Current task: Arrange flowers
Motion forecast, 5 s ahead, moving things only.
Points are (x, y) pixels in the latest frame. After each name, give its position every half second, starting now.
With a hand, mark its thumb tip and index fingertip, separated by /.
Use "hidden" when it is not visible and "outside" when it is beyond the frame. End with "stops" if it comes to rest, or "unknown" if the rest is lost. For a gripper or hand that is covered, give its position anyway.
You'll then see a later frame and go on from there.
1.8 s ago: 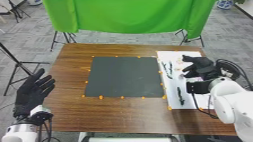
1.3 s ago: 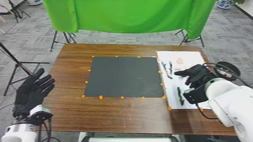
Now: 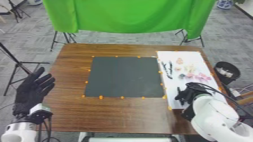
single green leafy sprig: (181, 96) (181, 96) (181, 96) (181, 96) (181, 96) (181, 96) (180, 89) (162, 76) hidden hidden hidden
left: (43, 68)/(51, 75) (43, 68)/(51, 75) (43, 68)/(51, 74) (42, 68)/(50, 75) (41, 69)/(49, 75) (40, 69)/(48, 76) (38, 70)/(47, 77) (33, 72)/(42, 78) (34, 68)/(43, 74) (41, 59)/(49, 66) (45, 53)/(54, 61)
right: (176, 99)/(182, 102) (175, 101)/(182, 103) (177, 100)/(182, 102) (179, 99)/(183, 101) (179, 98)/(182, 101) (178, 98)/(181, 101) (177, 91)/(180, 95) (158, 79)/(162, 82) (133, 76)/(137, 79) (111, 80)/(114, 83) (106, 84)/(109, 87)

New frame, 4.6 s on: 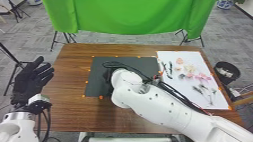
left: (42, 58)/(50, 65) (46, 52)/(55, 60) (44, 52)/(52, 60) (43, 57)/(51, 65) (44, 61)/(51, 68) (44, 61)/(51, 68) (42, 62)/(50, 70) (33, 70)/(41, 77) (29, 70)/(37, 77) (38, 68)/(45, 76) (41, 70)/(48, 77)
right: (106, 81)/(110, 84) (106, 85)/(109, 88) (104, 85)/(108, 89) (101, 85)/(109, 90) (99, 86)/(110, 90) (98, 88)/(111, 91) (100, 86)/(113, 89) (118, 76)/(132, 80) (162, 74)/(174, 79) (184, 86)/(194, 90) (194, 88)/(204, 92)

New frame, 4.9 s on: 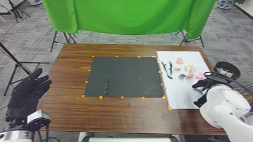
branched sprig with thin stems: (205, 93) (205, 93) (206, 91) (207, 88) (194, 77) (173, 67) (139, 72) (120, 78) (121, 84) stops
left: (41, 69)/(48, 77) (40, 71)/(48, 78) (41, 71)/(48, 78) (41, 71)/(49, 79) (38, 70)/(46, 78) (36, 68)/(43, 76) (40, 63)/(47, 71) (42, 58)/(50, 66) (45, 59)/(52, 67) (47, 59)/(54, 67) (47, 61)/(54, 69)
right: (193, 86)/(202, 91) (198, 96)/(209, 97) (201, 94)/(209, 96) (205, 92)/(210, 94) (192, 80)/(197, 83) (172, 70)/(177, 73) (139, 77)/(144, 79) (121, 83)/(124, 85) (122, 89)/(126, 91) (120, 89)/(125, 91) (115, 85)/(125, 90)

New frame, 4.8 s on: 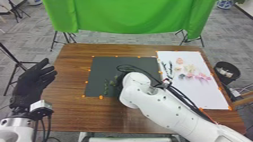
left: (47, 60)/(54, 68) (47, 62)/(53, 70) (45, 64)/(52, 72) (44, 66)/(51, 74) (46, 65)/(53, 73) (48, 64)/(55, 72) (49, 64)/(56, 71) (50, 63)/(57, 71) (53, 63)/(59, 70) stops
right: (118, 87)/(125, 91) (111, 81)/(124, 88) (126, 69)/(139, 75) (141, 60)/(153, 65) (156, 64)/(167, 69) (161, 69)/(172, 72) (162, 72)/(172, 74) (164, 74)/(171, 75) (166, 74)/(171, 76) stops

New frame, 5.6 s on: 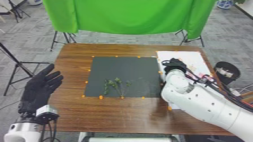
forked dark green sprig: hidden hidden (167, 66) (155, 65) (152, 75) (154, 79) (156, 79) (158, 80) (158, 80) (157, 75) (149, 79)
left: (53, 65)/(60, 73) (53, 66)/(60, 73) (52, 67)/(59, 75) (50, 69)/(57, 76) (53, 70)/(60, 77) (55, 69)/(61, 77) (55, 68)/(62, 76) (56, 67)/(62, 75) (54, 68)/(61, 75) (52, 69)/(59, 76) (50, 70)/(57, 77)
right: (166, 74)/(170, 76) (166, 73)/(170, 75) (164, 65)/(168, 67) (153, 61)/(157, 64) (150, 72)/(155, 76) (152, 76)/(157, 79) (154, 77)/(159, 80) (157, 79)/(161, 81) (158, 78)/(162, 80) (158, 71)/(162, 74) (151, 74)/(155, 77)

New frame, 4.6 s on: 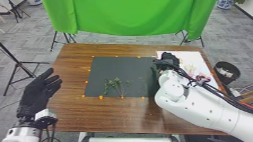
forked dark green sprig: (157, 74) (147, 80) (146, 85) (144, 87) (143, 87) (139, 86) stops
right: (158, 70)/(162, 73) (149, 75)/(153, 78) (146, 83)/(150, 86) (144, 88)/(148, 90) (144, 88)/(148, 90) (140, 87)/(148, 90) (137, 84)/(148, 88) (137, 80)/(148, 85) (142, 76)/(153, 81) (147, 72)/(158, 76) (151, 69)/(162, 73)

